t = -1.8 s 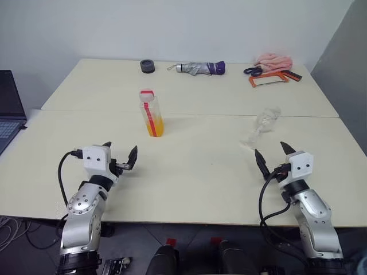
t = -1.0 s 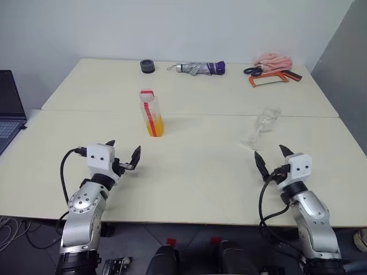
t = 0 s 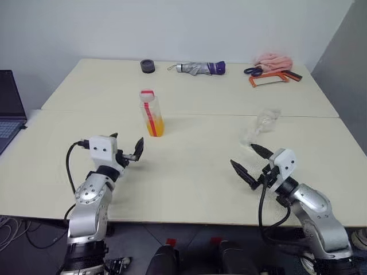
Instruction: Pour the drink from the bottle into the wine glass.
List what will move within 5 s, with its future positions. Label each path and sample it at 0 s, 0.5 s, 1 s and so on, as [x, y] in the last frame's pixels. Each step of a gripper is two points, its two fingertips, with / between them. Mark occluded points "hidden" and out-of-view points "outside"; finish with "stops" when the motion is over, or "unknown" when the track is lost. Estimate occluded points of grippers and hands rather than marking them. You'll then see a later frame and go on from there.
clear juice bottle with red stripe: [152, 116] [152, 116] [152, 116] [152, 116] [152, 116] [159, 119] [205, 147] [212, 153] [213, 155] [213, 156] [216, 151]
translucent bottle cap with red stripe: [147, 95] [147, 95] [147, 95] [147, 95] [147, 95] [152, 99] [206, 125] [214, 133] [216, 136] [219, 139] [223, 133]
left gripper: [117, 133]/[143, 137] [135, 116]/[161, 120] [137, 106]/[162, 109] [138, 99]/[163, 101] [141, 98]/[160, 100] [150, 101]/[167, 104] [210, 128]/[220, 142] [219, 136]/[224, 152] [222, 139]/[226, 156] [225, 142]/[228, 160] [227, 137]/[230, 154]
right gripper: [231, 160]/[251, 144] [220, 160]/[236, 140] [215, 155]/[231, 134] [212, 150]/[227, 129] [212, 148]/[227, 128] [212, 145]/[228, 125] [210, 131]/[227, 105] [201, 136]/[218, 114] [207, 141]/[215, 121] [213, 147]/[213, 129] [214, 137]/[220, 122]

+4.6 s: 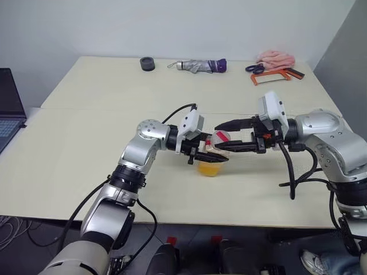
clear juice bottle with red stripe: [214, 156] [217, 150] [220, 145] [220, 143] [219, 147] [222, 143] [224, 143] [220, 142] stops
translucent bottle cap with red stripe: [221, 139] [223, 131] [226, 124] [225, 122] [225, 128] [228, 123] [231, 123] [225, 123] stops
left gripper: [225, 142]/[229, 159] [227, 136]/[230, 152] [229, 130]/[232, 145] [228, 128]/[232, 143] [229, 131]/[231, 148] [231, 128]/[233, 144] [233, 128]/[235, 144] [229, 128]/[231, 144] stops
right gripper: [214, 146]/[214, 128] [214, 135]/[221, 121] [213, 123]/[228, 114] [213, 123]/[226, 114] [221, 146]/[228, 123] [215, 124]/[239, 111] [214, 117]/[243, 111] [210, 123]/[225, 113] [218, 132]/[230, 111] [210, 132]/[227, 108] [215, 131]/[235, 109]

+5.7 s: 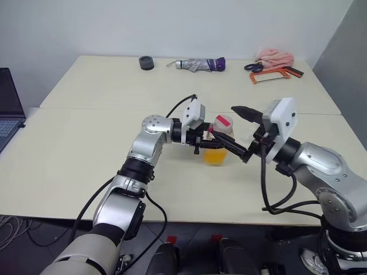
clear juice bottle with red stripe: [218, 143] [218, 143] [218, 143] [218, 143] [218, 143] [218, 143] [218, 143] [216, 143] [216, 141] [206, 131] [175, 112]
translucent bottle cap with red stripe: [223, 123] [223, 123] [223, 123] [223, 124] [222, 124] [222, 124] [222, 124] [220, 123] [260, 147] [289, 171] [291, 180]
left gripper: [228, 128]/[231, 144] [228, 128]/[231, 144] [228, 128]/[231, 144] [228, 128]/[231, 144] [228, 128]/[231, 144] [228, 128]/[232, 144] [228, 128]/[232, 144] [227, 128]/[232, 144] [226, 127]/[231, 142] [213, 117]/[220, 130] [175, 97]/[187, 105]
right gripper: [211, 131]/[231, 108] [211, 124]/[233, 104] [216, 128]/[236, 108] [215, 132]/[235, 112] [214, 136]/[233, 116] [212, 131]/[228, 114] [211, 125]/[223, 111] [210, 124]/[220, 112] [250, 147]/[261, 138] [270, 162]/[284, 153] [235, 152]/[254, 134]

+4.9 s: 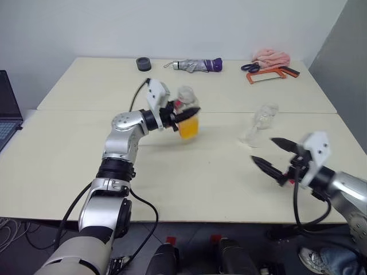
clear juice bottle with red stripe: [187, 113] [127, 105] [122, 112] [120, 112] [120, 112] [120, 112] [119, 113] stops
clear wine glass: [260, 125] [267, 127] [263, 125] [263, 125] [263, 125] [263, 125] [262, 125] [262, 125] [261, 119] [259, 112] [257, 107]
left gripper: [189, 99]/[200, 108] [117, 90]/[135, 92] [112, 98]/[130, 99] [111, 115]/[138, 117] [114, 127]/[139, 129] [165, 140]/[183, 152] [182, 152]/[191, 172] [196, 164]/[195, 190] [196, 163]/[196, 190] [197, 163]/[198, 189] [196, 160]/[198, 186]
right gripper: [251, 156]/[270, 139] [174, 139]/[190, 117] [161, 140]/[177, 117] [166, 142]/[182, 121] [181, 145]/[197, 125] [220, 125]/[240, 113] [243, 122]/[258, 121] [253, 125]/[264, 132] [252, 124]/[260, 127] [250, 122]/[257, 123] [248, 121]/[253, 120]

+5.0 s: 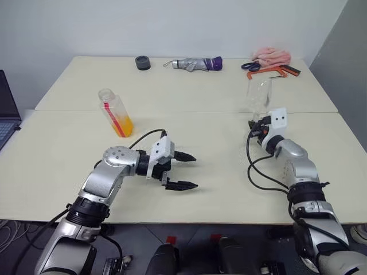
clear wine glass: [257, 107] [257, 119] [240, 125] [196, 120] [196, 120] [196, 121] [198, 121] [201, 121] stops
left gripper: [196, 160]/[198, 186] [182, 150]/[190, 172] [170, 141]/[182, 161] [152, 134]/[169, 151] [141, 134]/[160, 149] [130, 135]/[151, 147] [116, 139]/[140, 146] [104, 129]/[129, 133] [103, 119]/[128, 122] [106, 111]/[131, 115] [110, 111]/[127, 112]
right gripper: [248, 121]/[253, 120] [245, 130]/[250, 129] [228, 134]/[233, 132] [189, 134]/[195, 130] [196, 143]/[205, 134] [203, 153]/[215, 139] [206, 162]/[219, 143] [194, 173]/[206, 148] [191, 171]/[202, 144] [190, 170]/[201, 143] [188, 167]/[200, 139]

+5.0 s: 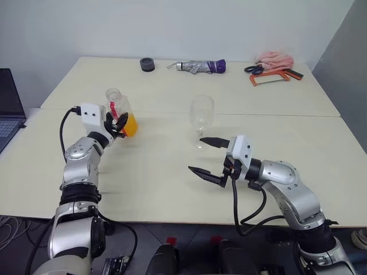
clear juice bottle with red stripe: [122, 113] [150, 92] [175, 84] [178, 82] [179, 77] [178, 75] [179, 70] stops
left gripper: [110, 111]/[127, 112] [140, 92]/[157, 95] [171, 75]/[180, 91] [180, 74]/[179, 93] [181, 69]/[178, 88] [181, 68]/[177, 87] [182, 64]/[178, 83] stops
right gripper: [188, 167]/[200, 139] [196, 149]/[212, 124] [200, 131]/[221, 112] [204, 128]/[227, 111] [205, 127]/[228, 111] [206, 129]/[229, 113] [209, 134]/[232, 117] [213, 134]/[236, 114] [216, 134]/[237, 114] [219, 134]/[237, 113] [220, 134]/[237, 112]

